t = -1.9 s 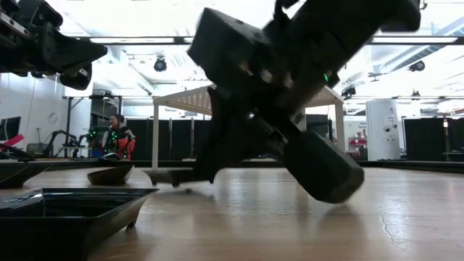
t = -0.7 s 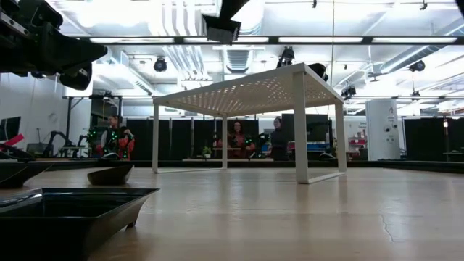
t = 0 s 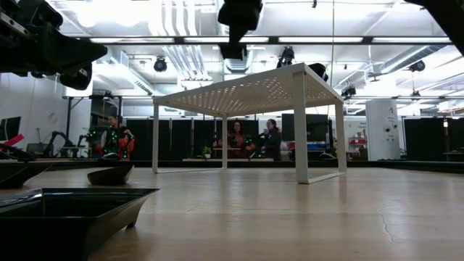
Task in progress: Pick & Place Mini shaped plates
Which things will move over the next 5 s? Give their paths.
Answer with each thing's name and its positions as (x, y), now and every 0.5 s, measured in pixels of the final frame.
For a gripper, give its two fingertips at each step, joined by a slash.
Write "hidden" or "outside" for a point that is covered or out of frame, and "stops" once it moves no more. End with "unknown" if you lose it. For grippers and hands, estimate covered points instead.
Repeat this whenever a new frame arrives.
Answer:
black square mini plate: (233, 51) (233, 49) (244, 64) (248, 78) (248, 81) hidden hidden hidden hidden hidden hidden
robot's right gripper: (233, 47)/(233, 47) (234, 46)/(234, 46) (248, 61)/(248, 61) (246, 78)/(246, 78) (248, 79)/(248, 79) (248, 80)/(248, 79) (240, 69)/(241, 65) (219, 58)/(220, 56) (216, 67)/(211, 66) (192, 109)/(184, 103) (157, 138)/(148, 128)

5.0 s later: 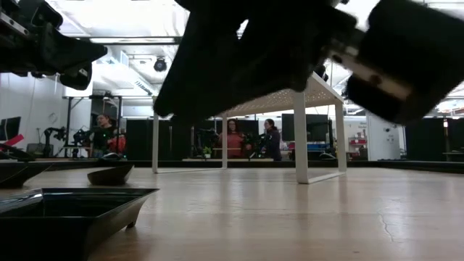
black square mini plate: (59, 220) (59, 220) (59, 220) (59, 220) (58, 219) (55, 219) (54, 219) (40, 219) (25, 219) (19, 217) (16, 216)
robot's right gripper: (157, 138)/(148, 128) (135, 187)/(124, 171) (151, 216)/(129, 177) (140, 218)/(124, 187) (136, 212)/(127, 196) (135, 212)/(128, 200) (137, 215)/(129, 203) (119, 222)/(111, 210) (97, 220)/(90, 208) (91, 220)/(84, 208) (87, 215)/(87, 215)

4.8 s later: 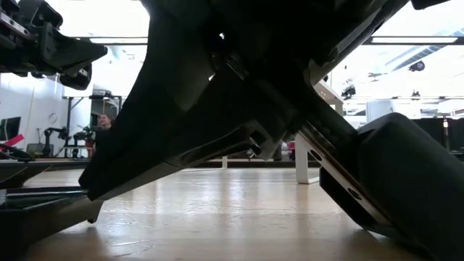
black square mini plate: (17, 215) (15, 218) (14, 219) (14, 219) (14, 219) (13, 219) (11, 216) (36, 198) (84, 130) (161, 63) (209, 44)
robot's right gripper: (87, 216)/(86, 214) (91, 212)/(91, 212) (108, 226)/(102, 214) (105, 229)/(87, 200) (94, 232)/(78, 207) (72, 232)/(58, 211) (67, 225)/(61, 215) (82, 201)/(82, 201) (115, 127)/(115, 127) (173, 57)/(173, 57) (218, 36)/(218, 36)

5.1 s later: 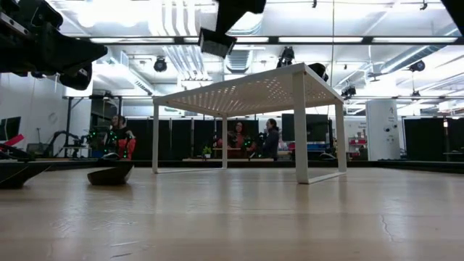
black square mini plate: (217, 43) (235, 57) (247, 71) hidden hidden hidden hidden hidden hidden hidden hidden
robot's left gripper: (102, 55)/(102, 55) (102, 55)/(102, 55) (102, 55)/(102, 55) (102, 55)/(102, 55) (102, 55)/(102, 55) (102, 55)/(102, 55) (102, 55)/(102, 55) (102, 55)/(102, 55) (102, 55)/(102, 55) (103, 44)/(103, 44) (107, 40)/(107, 40)
robot's right gripper: (221, 41)/(221, 41) (239, 54)/(239, 54) (247, 69)/(247, 69) (250, 76)/(250, 76) (250, 79)/(250, 79) (250, 79)/(250, 79) (249, 74)/(250, 69) (244, 54)/(244, 53) (217, 38)/(217, 38) (231, 17)/(231, 17) (284, 38)/(284, 38)

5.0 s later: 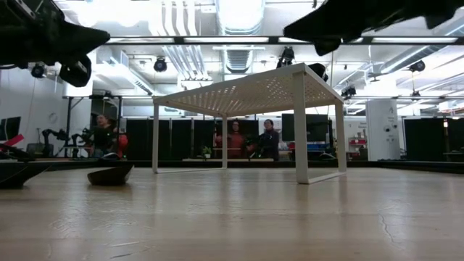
robot's left gripper: (107, 40)/(107, 40) (111, 53)/(111, 52) (122, 71)/(122, 70) (130, 89)/(130, 89) (143, 99)/(142, 99) (129, 92)/(118, 90) (103, 142)/(87, 144) (106, 160)/(92, 166) (110, 164)/(100, 169) (106, 166)/(101, 169) (107, 168)/(102, 170)
robot's right gripper: (284, 38)/(284, 38) (321, 60)/(321, 60) (338, 73)/(338, 73) (346, 77)/(346, 77) (352, 85)/(352, 85) (352, 97)/(352, 97) stops

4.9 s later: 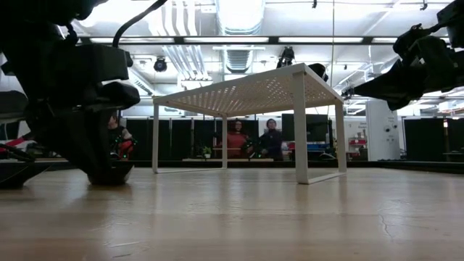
black teardrop mini plate: (111, 175) (116, 160) (121, 144) (144, 117) (180, 82) (203, 78) hidden hidden hidden hidden hidden
robot's left gripper: (109, 167)/(103, 169) (109, 168)/(108, 169) (118, 150)/(118, 150) (149, 85)/(149, 85) (187, 58)/(187, 58) (201, 74)/(201, 74) (202, 90)/(202, 90) (203, 89)/(203, 89) (206, 88)/(205, 89) (208, 72)/(207, 72) (205, 52)/(204, 51)

